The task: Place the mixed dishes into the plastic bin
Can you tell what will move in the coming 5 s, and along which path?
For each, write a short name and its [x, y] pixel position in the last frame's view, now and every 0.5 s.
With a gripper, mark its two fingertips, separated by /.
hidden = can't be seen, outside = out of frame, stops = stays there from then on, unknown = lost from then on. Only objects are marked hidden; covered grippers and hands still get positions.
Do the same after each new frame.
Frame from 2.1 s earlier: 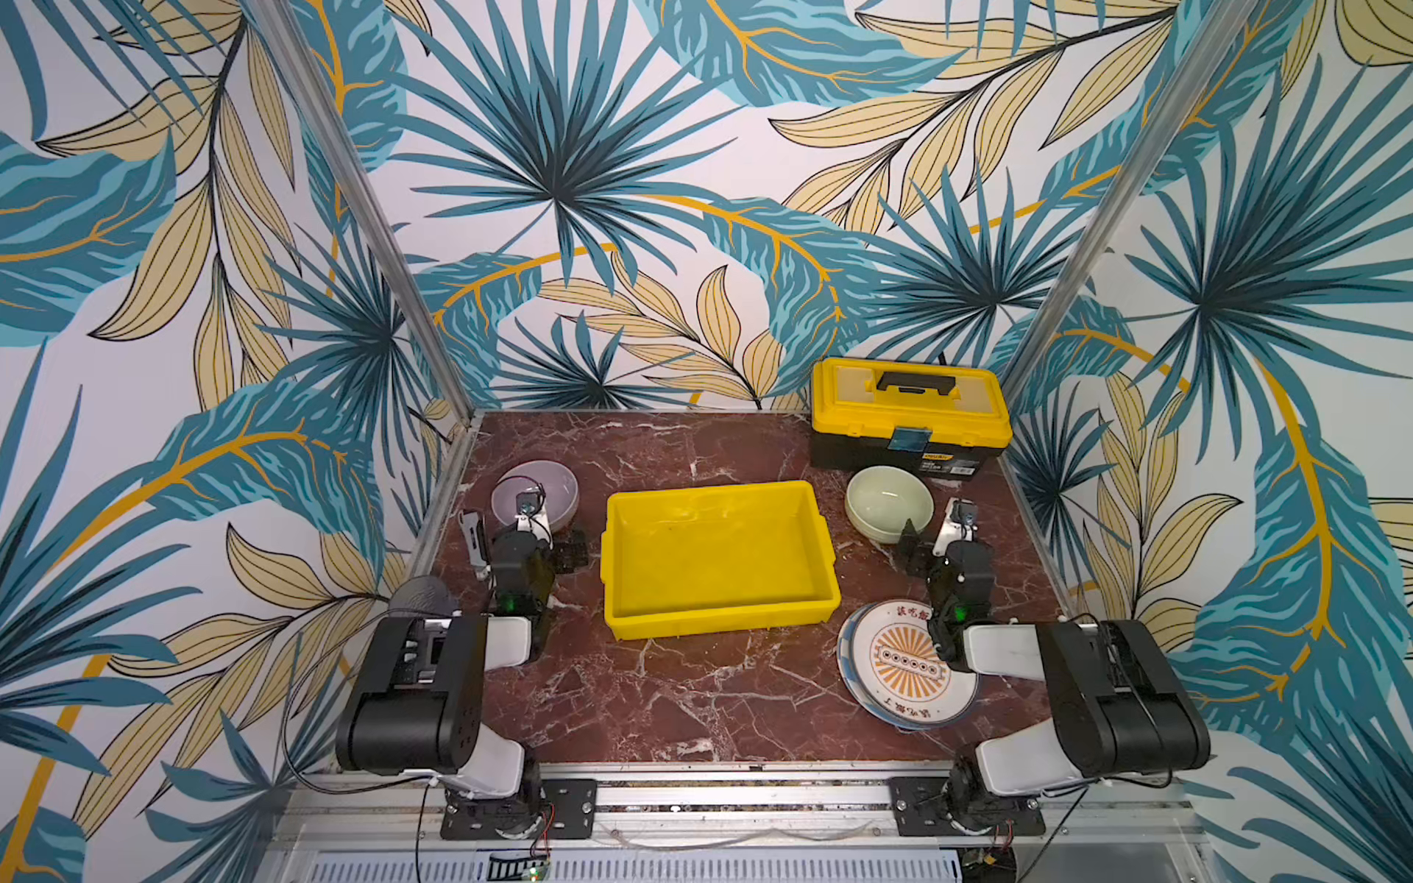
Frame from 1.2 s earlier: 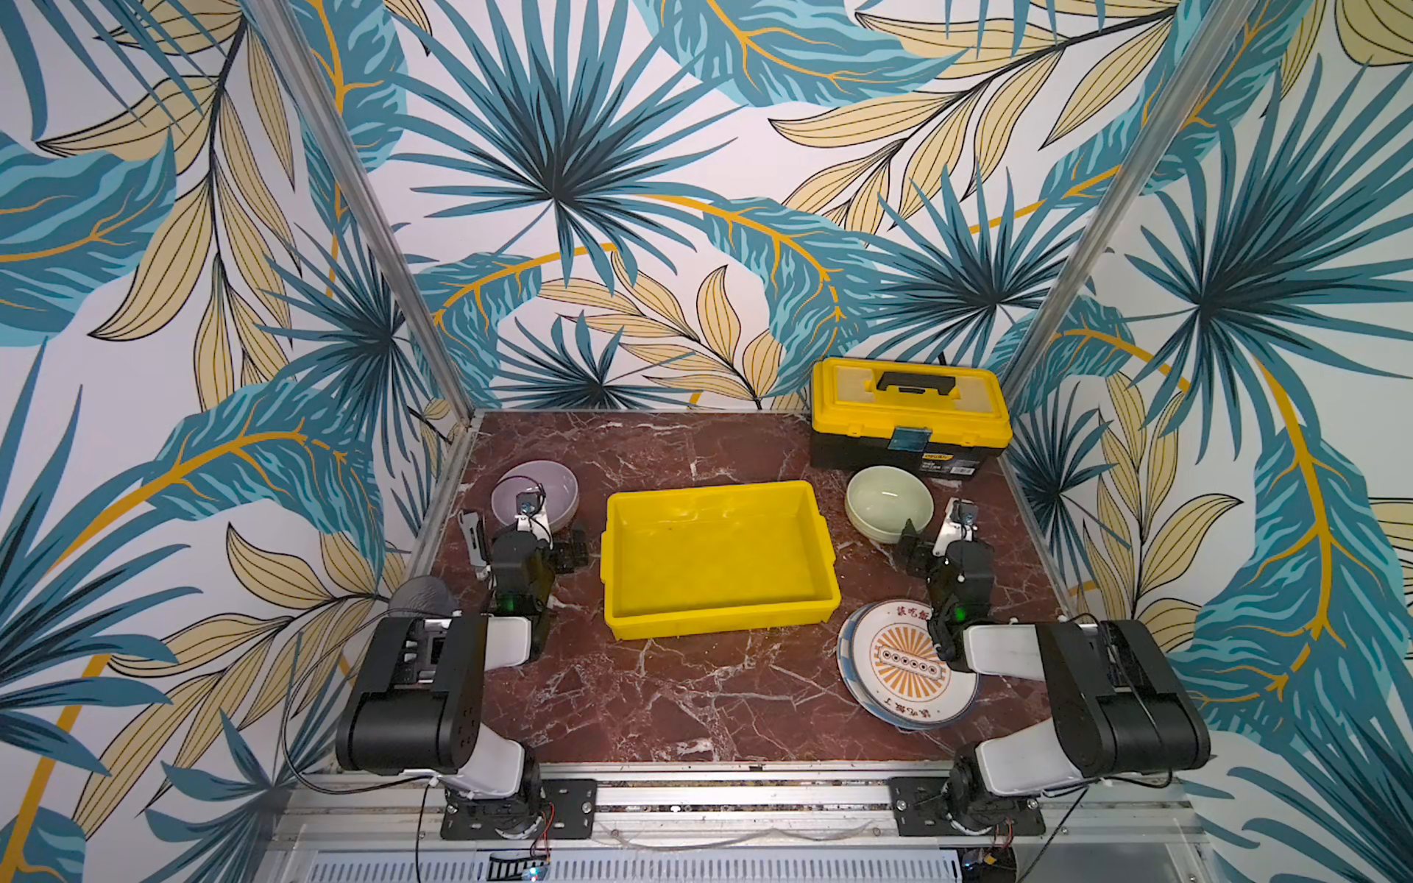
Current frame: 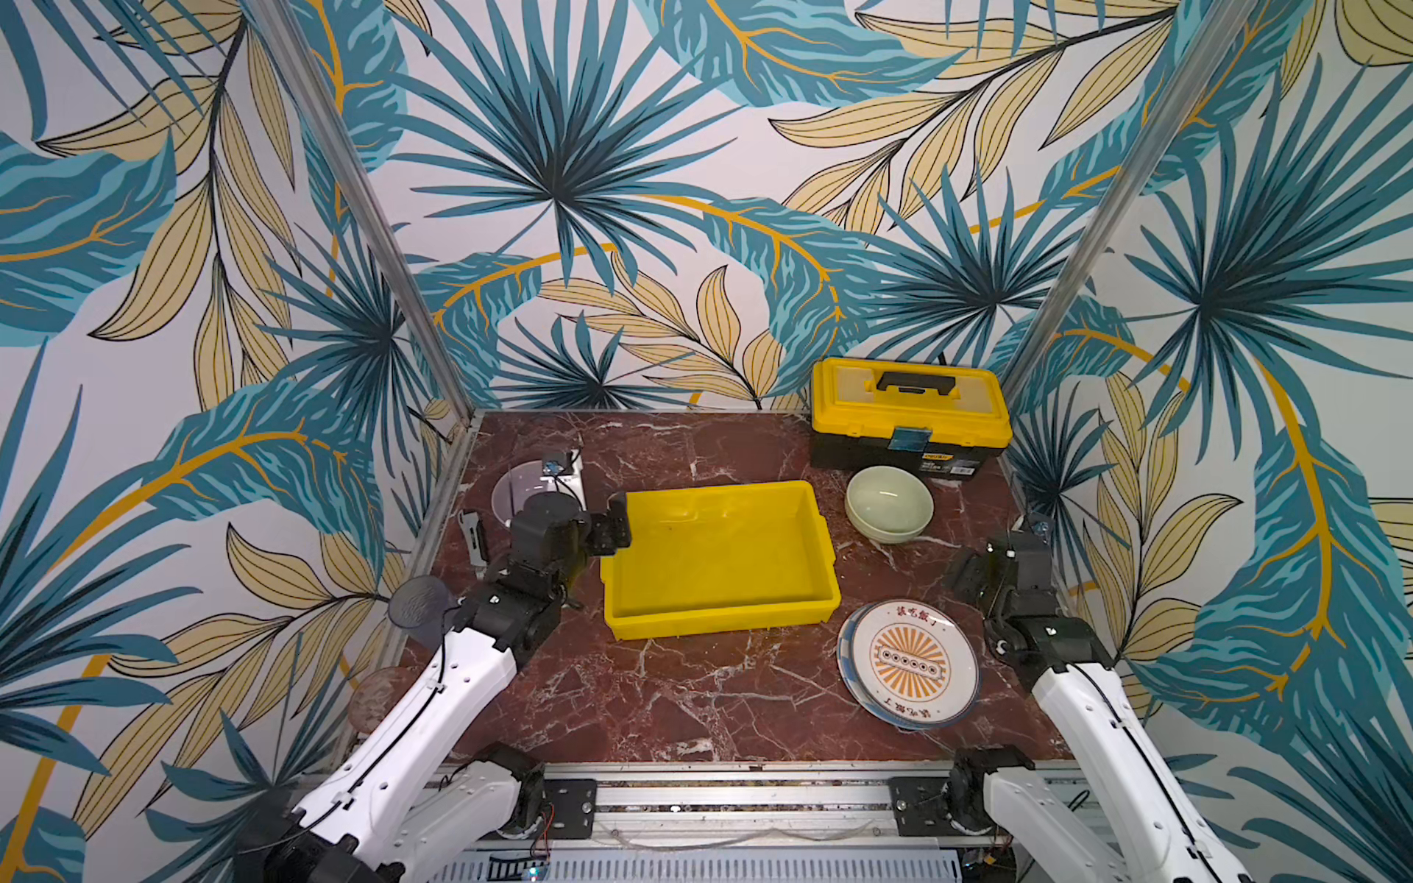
robot's left gripper: [568, 498]/[623, 496] [730, 582]/[766, 600] [817, 643]/[843, 661] [860, 649]/[882, 662] [850, 636]/[873, 648] [841, 638]/[859, 647] stops
robot's right gripper: [964, 559]/[1018, 585] [963, 603]/[1008, 630] [955, 632]/[992, 658] [947, 641]/[980, 666] [946, 640]/[978, 665] [946, 644]/[968, 661] [936, 646]/[953, 659] [945, 638]/[971, 656] [958, 643]/[979, 659] [945, 647]/[966, 663] [959, 644]/[987, 665]

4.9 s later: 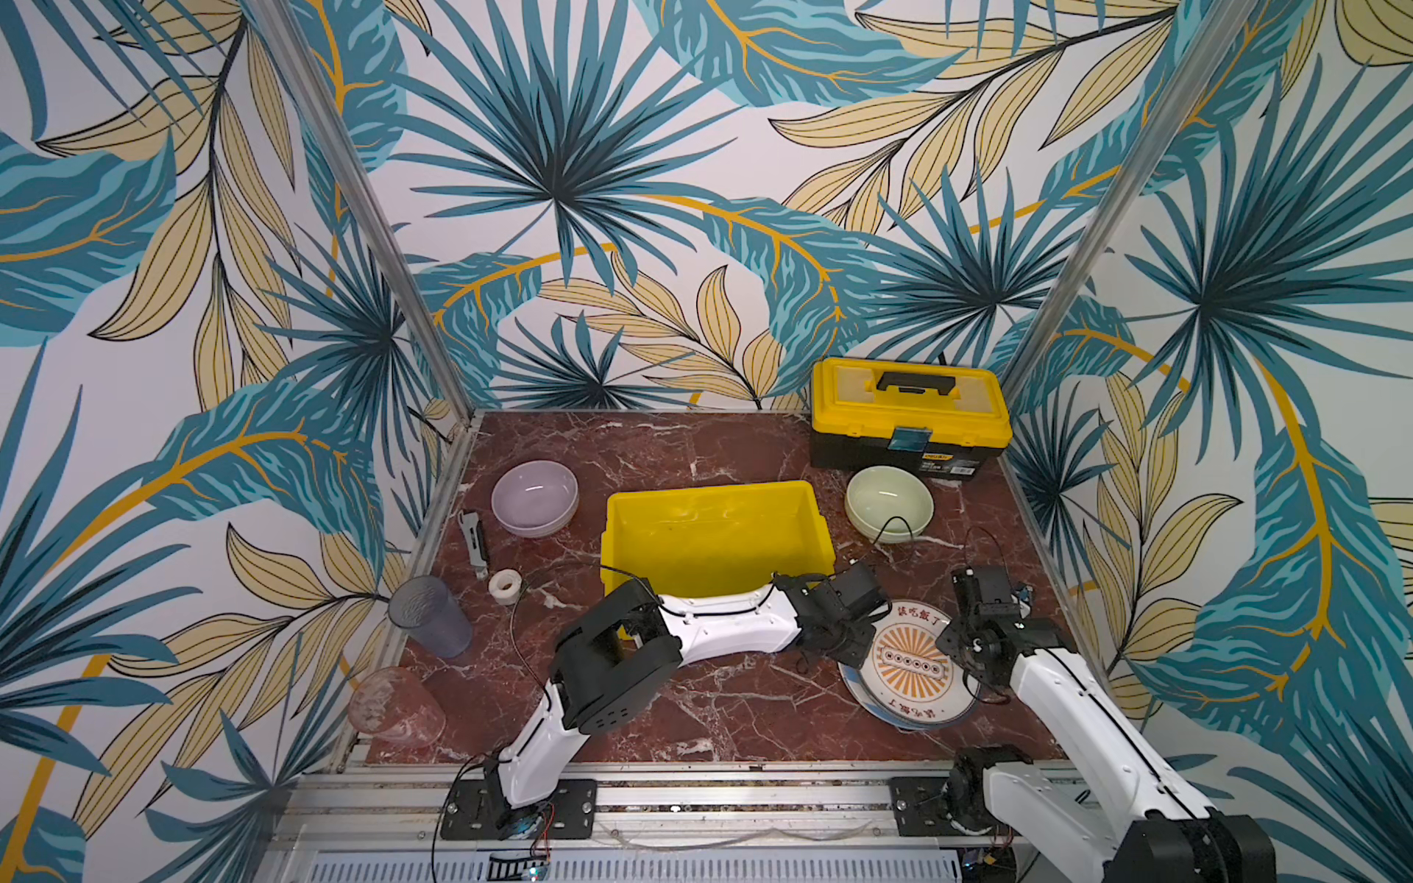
white plate with orange sunburst: [912, 660] [905, 655] [901, 651] [903, 651] [902, 648] [906, 647] [897, 622] [836, 543] [797, 531] [768, 534] [742, 521]
robot's left gripper: [849, 641]/[857, 645] [847, 641]/[855, 644] [846, 636]/[852, 639] [854, 632]/[863, 635] [872, 638]/[884, 641] [868, 635]/[872, 635] [863, 617]/[866, 617] [792, 531]/[795, 530] [757, 529]/[759, 528] [715, 536]/[726, 532] [648, 540]/[678, 534]
robot's right gripper: [957, 643]/[985, 664] [957, 647]/[976, 662] [957, 646]/[970, 657] [952, 652]/[966, 663] [941, 654]/[953, 665] [945, 645]/[966, 665] [957, 596]/[991, 623] [905, 550]/[930, 563] [835, 525]/[848, 529] [805, 513]/[805, 513] [780, 497]/[782, 497]

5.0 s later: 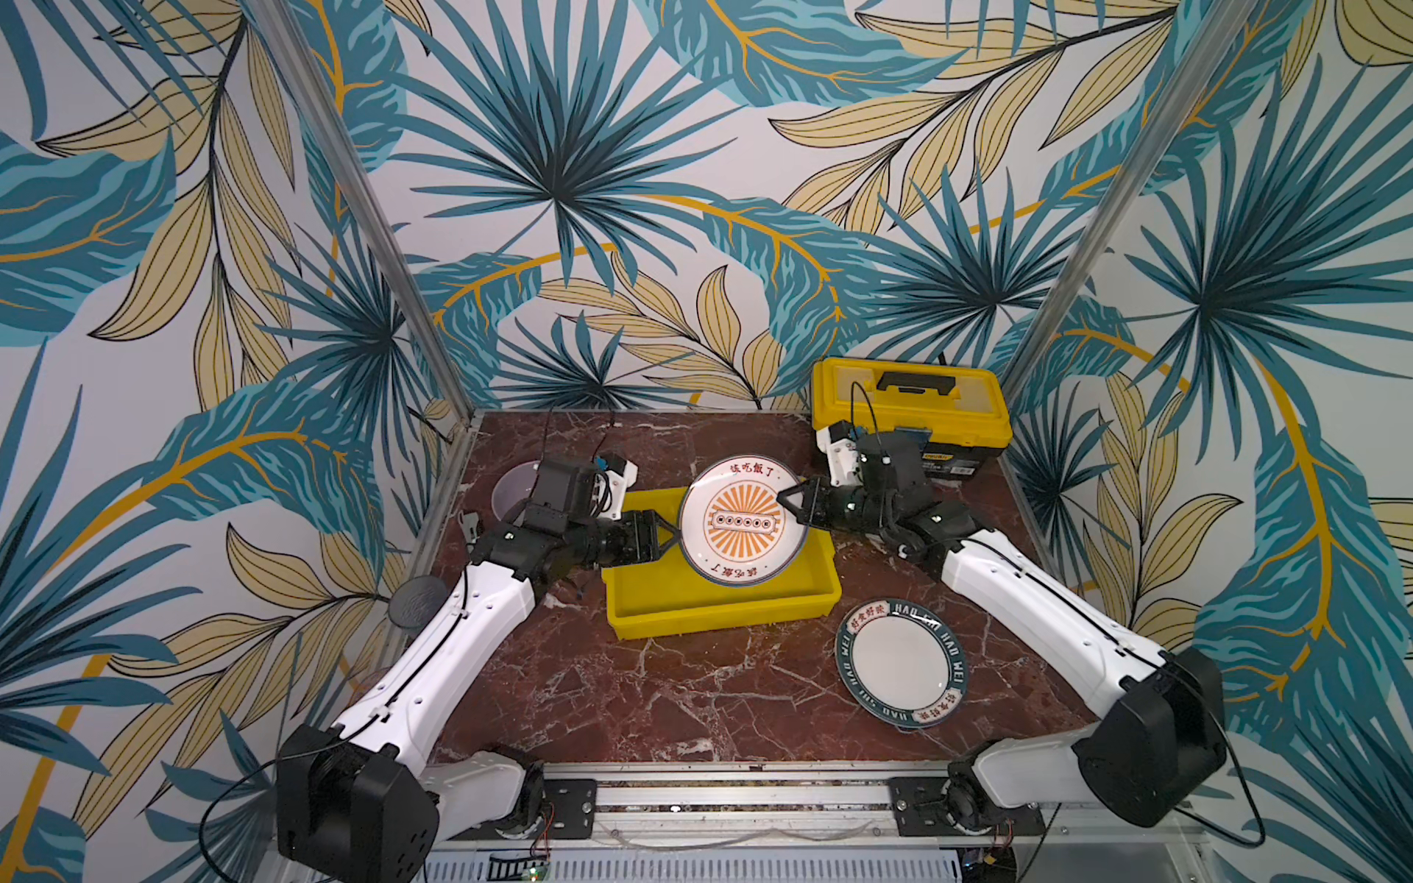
white plate with orange sunburst: [742, 521] [722, 543] [695, 556] [679, 564] [674, 567] stops
robot's left gripper: [648, 540]/[678, 534] [607, 568]/[636, 561] [600, 575]/[625, 568] [604, 569]/[619, 567] [603, 561]/[614, 561] [603, 562]/[614, 561] [605, 564]/[616, 563] [605, 564]/[616, 563] [597, 557]/[621, 555] [607, 521]/[639, 520] [753, 566]/[784, 575]
robot's right gripper: [780, 497]/[782, 497] [752, 518]/[754, 518] [723, 531]/[725, 532] [704, 541]/[706, 542] [700, 546]/[703, 547] [697, 551]/[705, 553] [702, 555]/[721, 557] [711, 559]/[737, 559] [734, 528]/[770, 524] [874, 573]/[911, 579] [933, 607]/[965, 624]

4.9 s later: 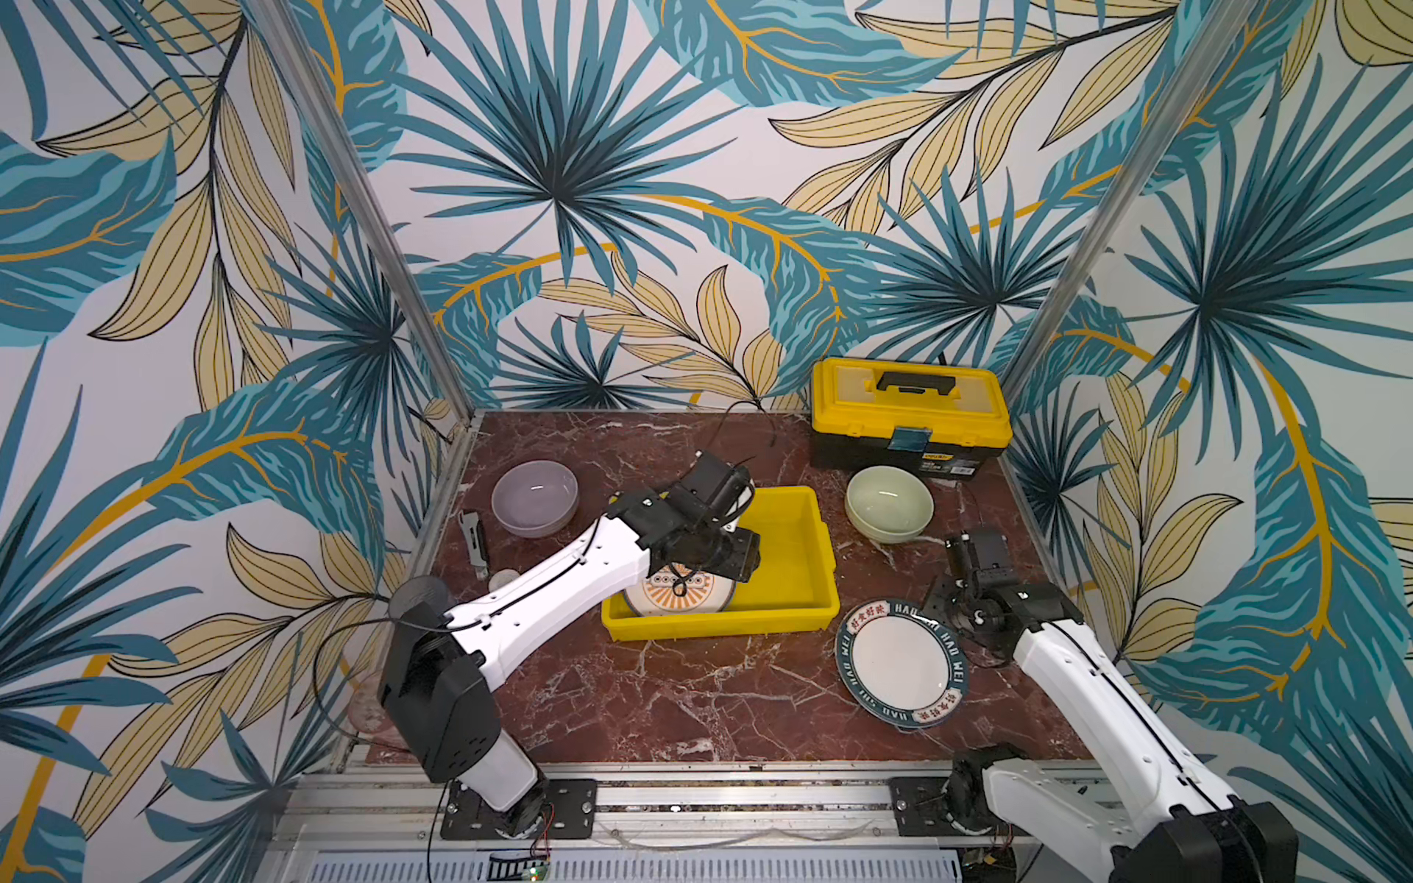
robot's left gripper: [727, 554]/[758, 562] [818, 621]/[844, 633] [836, 645]/[860, 655] [842, 664]/[863, 673] [840, 666]/[861, 675] [844, 670]/[860, 677] [847, 671]/[863, 678] [848, 667]/[863, 674] [852, 659]/[866, 665] [849, 657]/[863, 662] [859, 662]/[873, 667]
robot's right gripper: [932, 601]/[964, 616] [942, 624]/[970, 644] [939, 631]/[962, 649] [942, 629]/[964, 648] [944, 637]/[967, 656] [938, 641]/[960, 660] [939, 636]/[967, 660] [954, 643]/[983, 667] [952, 641]/[979, 664] [950, 638]/[974, 660] [941, 629]/[969, 656]

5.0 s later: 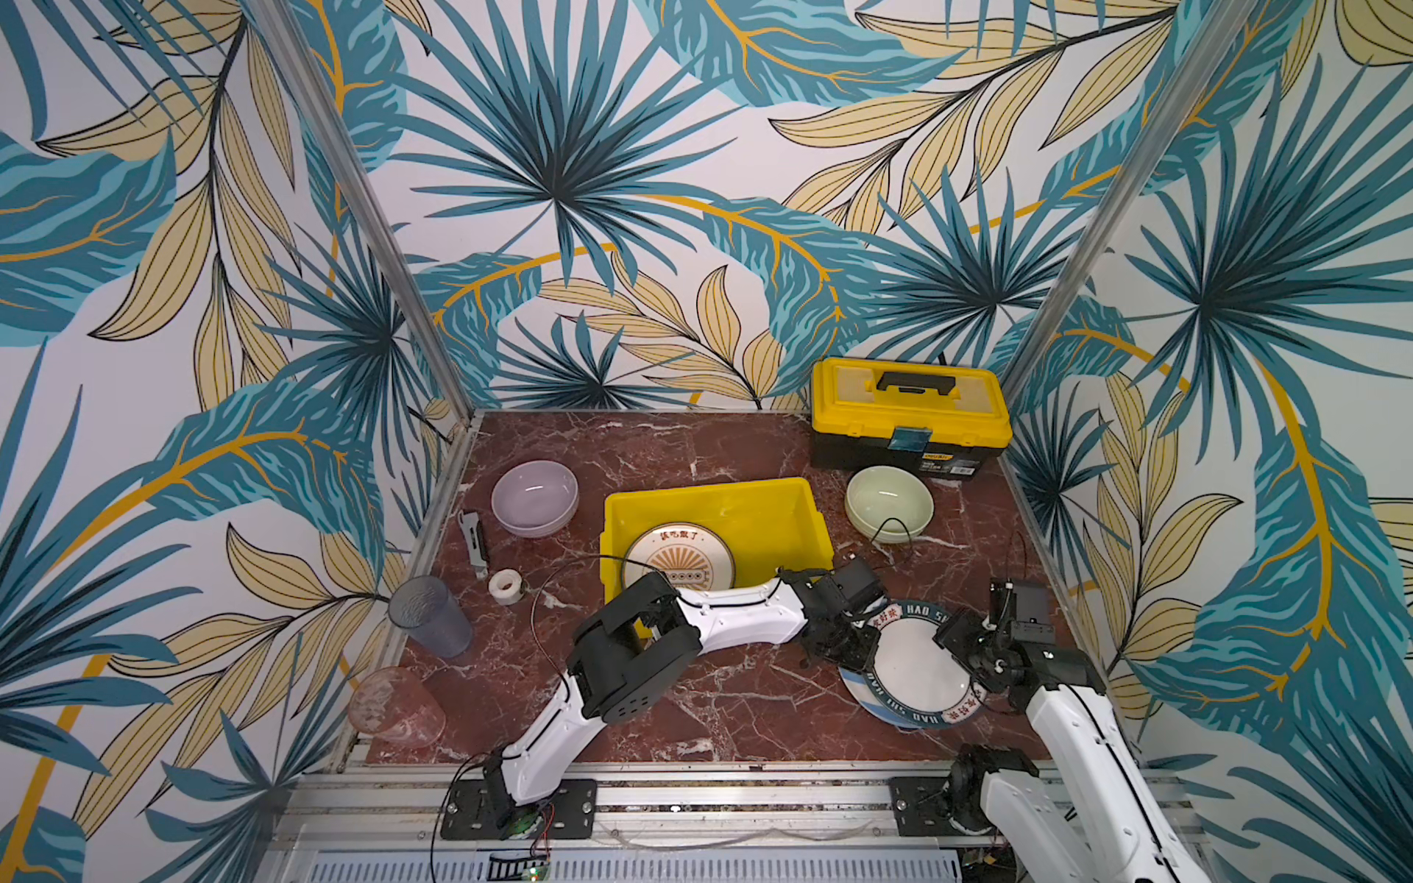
white plate with dark green lettered rim: [921, 662] [921, 662] [914, 658] [916, 648] [915, 646] [910, 653] [906, 652] [904, 646] [901, 635] [881, 570] [864, 549]
robot's left gripper: [859, 662]/[873, 667] [858, 654]/[871, 659] [857, 652]/[869, 656] [855, 650]/[865, 653] [854, 650]/[864, 653] [851, 649]/[866, 653] [853, 648]/[867, 652] [880, 642]/[885, 643] [870, 637]/[875, 638] [853, 564]/[857, 563] [829, 555]/[832, 554]
robot's right gripper: [941, 629]/[969, 656] [961, 643]/[998, 677] [952, 648]/[983, 679] [961, 630]/[987, 658] [965, 632]/[986, 654] [957, 648]/[978, 671] [952, 662]/[967, 680] [938, 665]/[951, 681] [942, 629]/[967, 660] [926, 568]/[950, 594] [906, 540]/[914, 552]

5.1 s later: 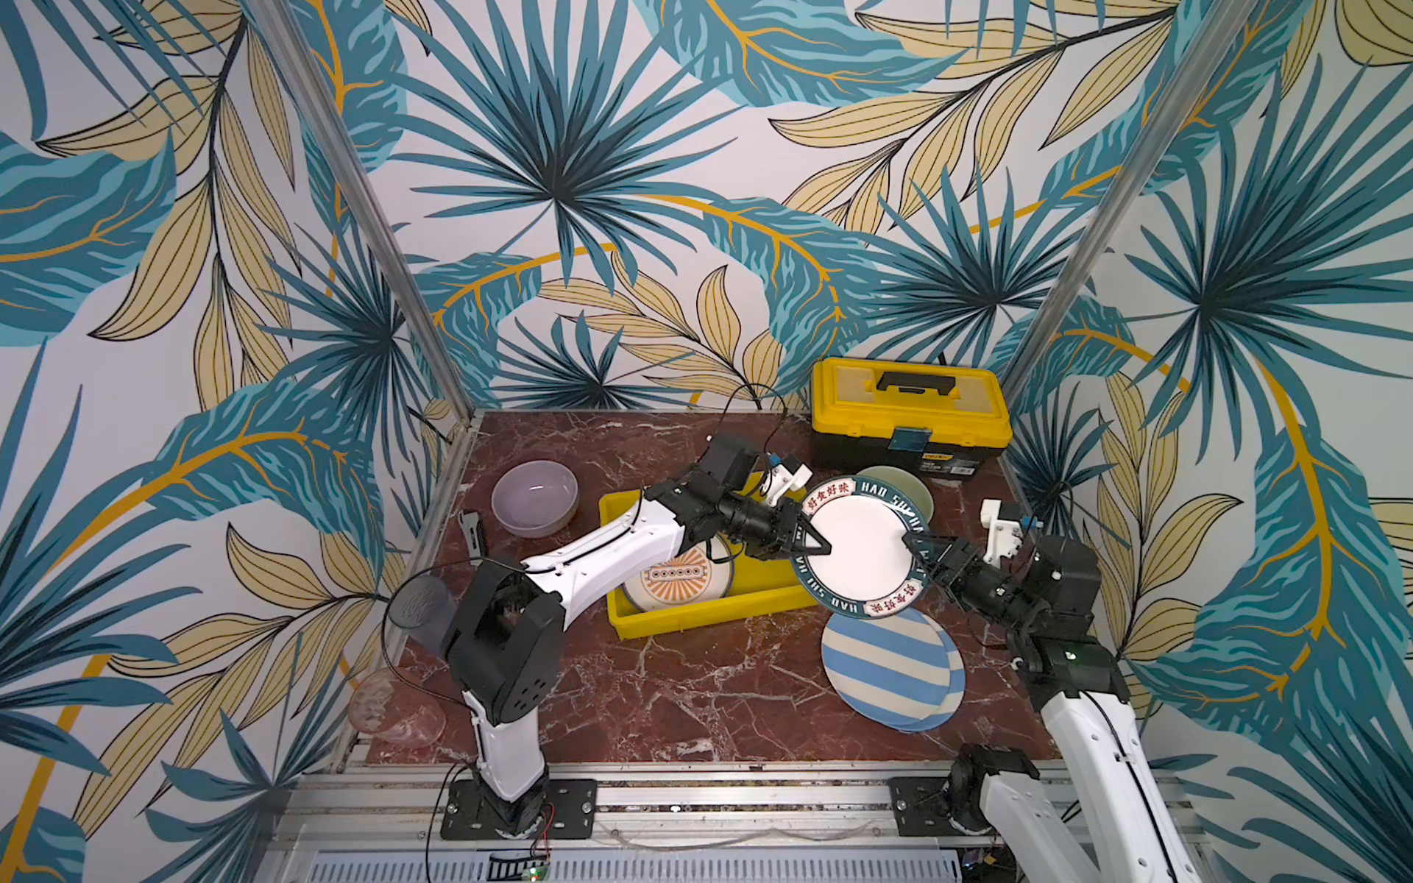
white plate with dark green lettered rim: [861, 547] [857, 547] [848, 543] [801, 543] [756, 549] [710, 555] [682, 559] stops
robot's left gripper: [828, 552]/[831, 551] [818, 551]/[827, 548] [756, 531]/[781, 523] [660, 529]/[692, 518] [622, 550]/[652, 538] [603, 567]/[634, 554] [602, 575]/[633, 562] [602, 584]/[630, 572] [605, 589]/[625, 580] [609, 595]/[621, 591] [610, 595]/[620, 591]
robot's right gripper: [905, 536]/[912, 546] [900, 536]/[901, 537] [892, 529]/[893, 530] [839, 520]/[841, 522] [758, 504]/[760, 505] [721, 521]/[724, 521] [706, 533]/[708, 534] [701, 536]/[711, 539] [703, 539]/[719, 541] [699, 546]/[721, 546] [702, 546]/[734, 542]

